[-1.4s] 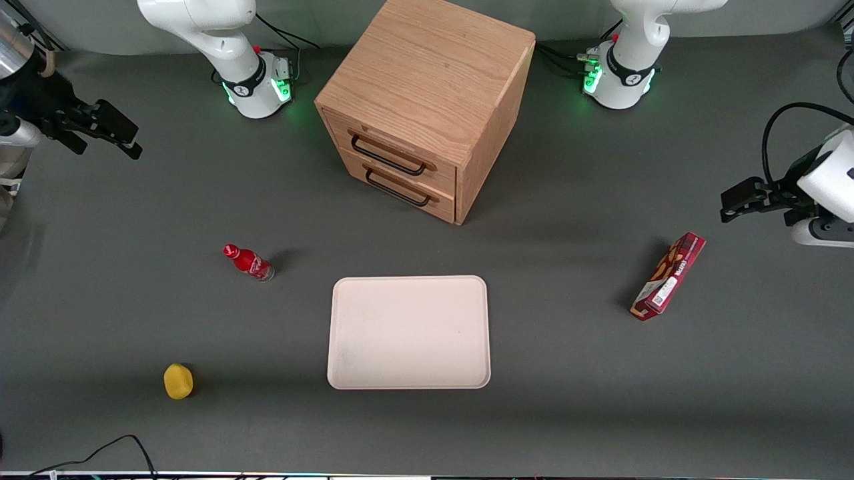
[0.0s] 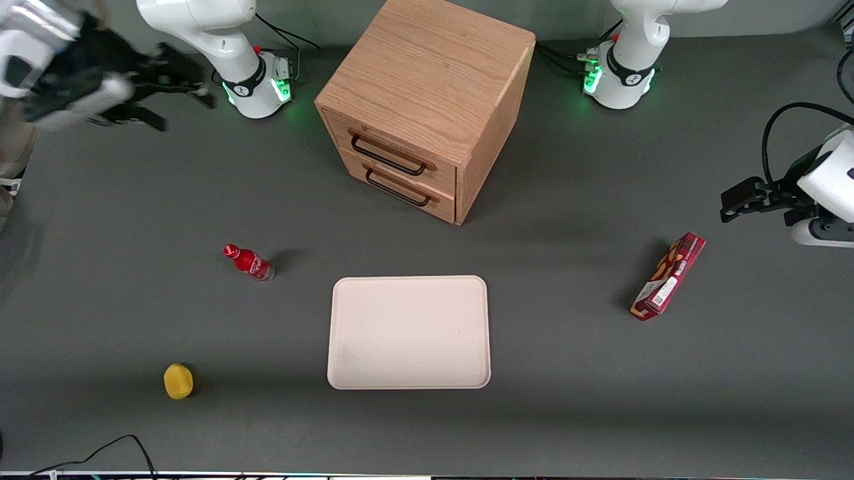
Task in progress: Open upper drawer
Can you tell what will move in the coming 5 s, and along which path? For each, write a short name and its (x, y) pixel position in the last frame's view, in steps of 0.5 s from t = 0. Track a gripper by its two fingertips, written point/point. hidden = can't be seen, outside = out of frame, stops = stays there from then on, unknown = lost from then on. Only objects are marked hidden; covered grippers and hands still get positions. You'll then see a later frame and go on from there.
wooden upper drawer with black handle: (415, 111) (415, 111) (415, 111) (415, 111) (415, 111) (415, 111) (412, 117) (395, 144) (380, 169) (366, 191) (359, 202)
gripper: (164, 126)/(210, 106) (274, 145)/(308, 104) (333, 183)/(356, 142) (356, 189)/(377, 151) (365, 190)/(386, 154) (369, 194)/(390, 159) (367, 201)/(387, 166) (347, 237)/(368, 202) (330, 261)/(352, 227) (311, 287)/(334, 253) (291, 295)/(314, 260)

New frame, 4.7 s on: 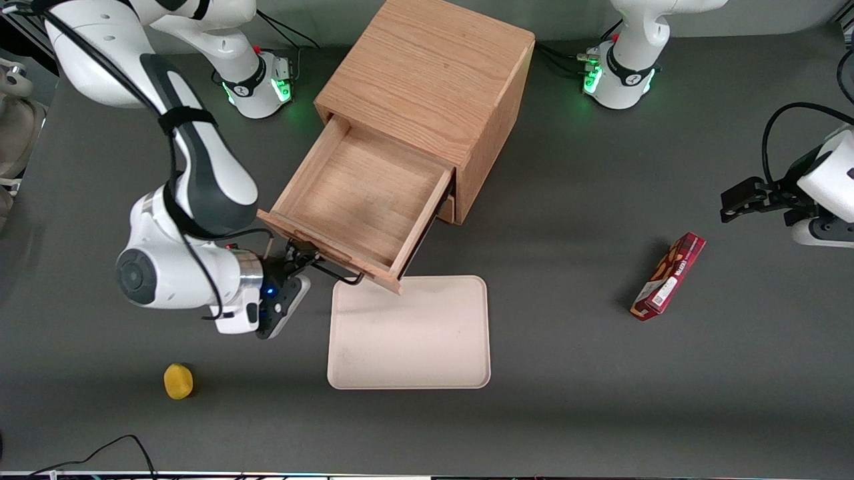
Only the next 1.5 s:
gripper: (298, 295)/(321, 261) (283, 288)/(307, 250) (232, 208)/(276, 176) (154, 153)/(209, 157)

